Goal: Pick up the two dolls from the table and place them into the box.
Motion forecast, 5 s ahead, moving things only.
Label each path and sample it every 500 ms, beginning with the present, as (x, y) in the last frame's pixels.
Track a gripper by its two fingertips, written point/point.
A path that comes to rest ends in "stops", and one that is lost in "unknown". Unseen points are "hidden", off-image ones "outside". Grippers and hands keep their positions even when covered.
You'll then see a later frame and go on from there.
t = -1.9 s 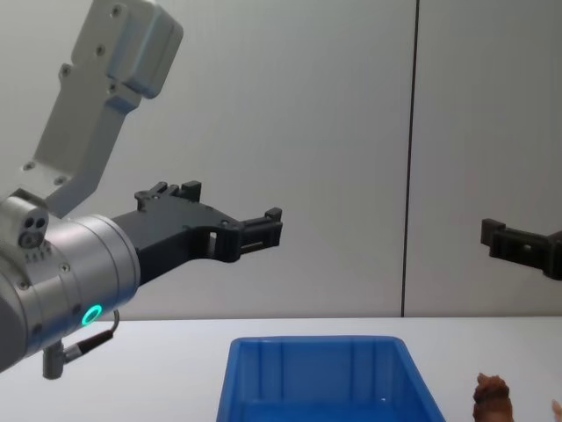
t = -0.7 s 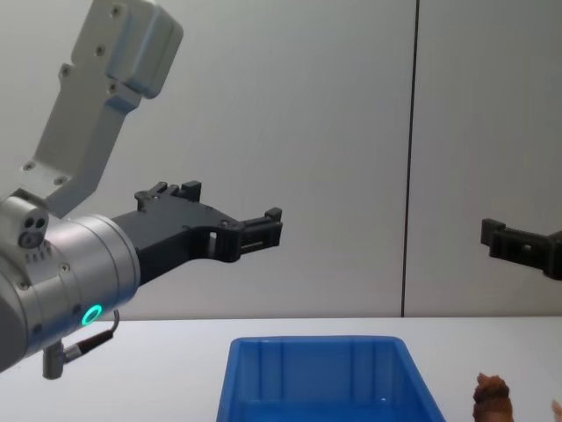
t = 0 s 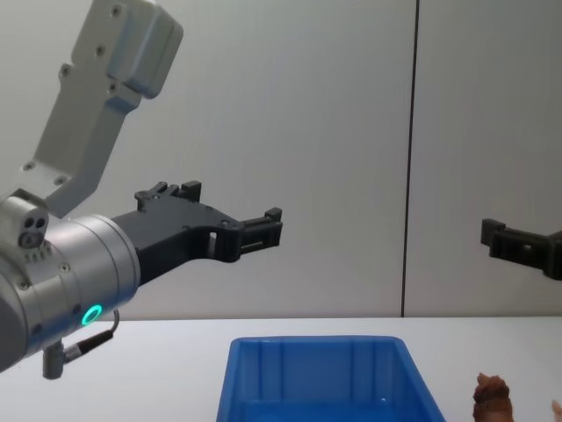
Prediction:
pink toy pig: (559, 413) (559, 413) (559, 413) (559, 413) (559, 413) (559, 413) (559, 413) (558, 408) (558, 403) (548, 346) (510, 276)
robot's right gripper: (485, 236)/outside (485, 236)/outside (523, 250)/outside outside outside outside outside outside outside (552, 374)/outside (494, 274)/(522, 268)

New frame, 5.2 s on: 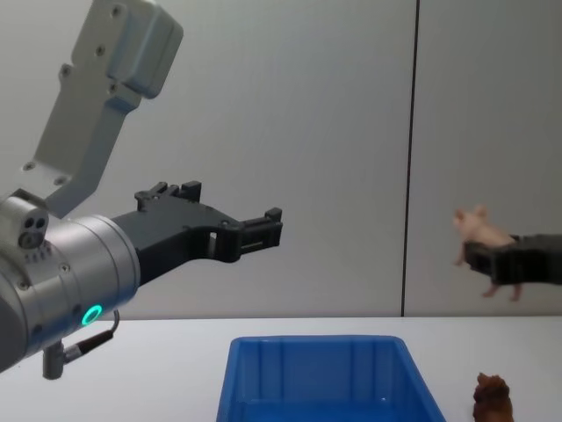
pink toy pig: (487, 247) (436, 290) (367, 378) (292, 415) stops
robot's right gripper: (470, 256)/(497, 250) (415, 275)/(440, 268) (386, 308)/(430, 293) (375, 311)/(440, 288) (423, 277)/(492, 262) (460, 334)/(533, 324) (488, 404)/outside outside outside outside outside

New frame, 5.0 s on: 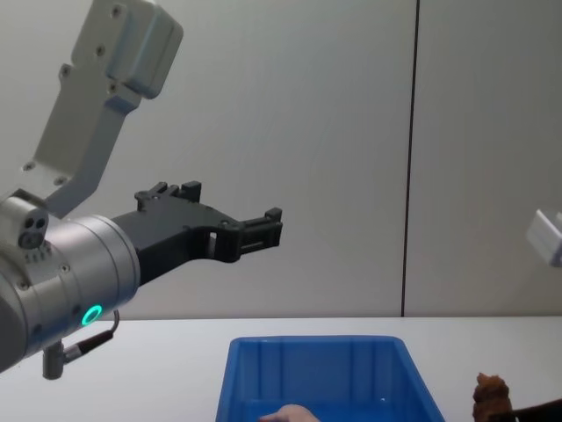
pink toy pig: (292, 415) (292, 415) (292, 415) (292, 415) (292, 415) (280, 415) (270, 416) stops
brown toy lion: (493, 402) (474, 391) (479, 366) (434, 311) (392, 307) (364, 407) (357, 418) stops
robot's left gripper: (195, 189)/(270, 215) (195, 189)/(270, 215) (195, 189)/(270, 215) (195, 189)/(270, 215) (195, 189)/(270, 215) (195, 189)/(270, 215) (195, 189)/(270, 215) (195, 189)/(270, 215) (188, 191)/(263, 219) (147, 224)/(221, 252) (120, 304)/(195, 333)
robot's right gripper: outside outside (480, 388)/(503, 384) (441, 316)/(462, 311) (395, 329)/(415, 322) (361, 365)/(411, 346) (372, 336)/(438, 313) (448, 328)/(518, 309) (497, 345)/outside (511, 350)/outside (515, 351)/outside

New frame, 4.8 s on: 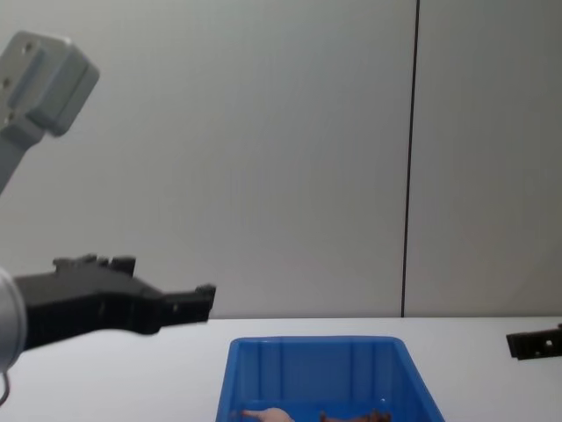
round blue toy: hidden hidden hidden hidden hidden hidden hidden (130, 420) (143, 359) (190, 264) (223, 252)
robot's left gripper: (129, 266)/(204, 294) (103, 365)/(178, 397) (90, 409)/outside outside outside outside outside outside (137, 342)/(150, 347) (181, 231)/(194, 234) (239, 200)/(251, 202)

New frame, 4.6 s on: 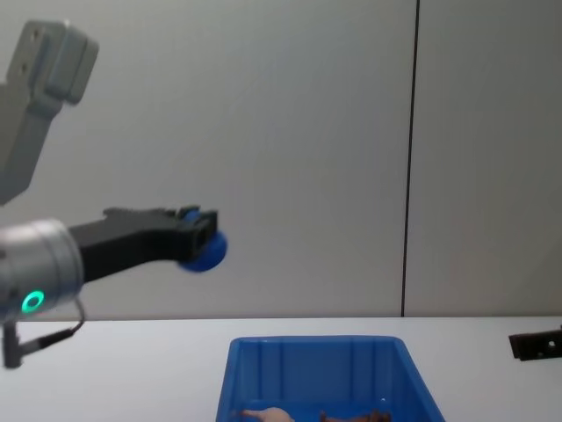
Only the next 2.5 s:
round blue toy: (201, 244) (228, 255) (255, 266) (274, 376) (345, 404) (345, 404)
robot's left gripper: (196, 214)/(209, 217) (249, 205)/(260, 208) (269, 227)/(280, 230) (270, 231)/(295, 238) (255, 228)/(307, 243) (209, 212)/(269, 229)

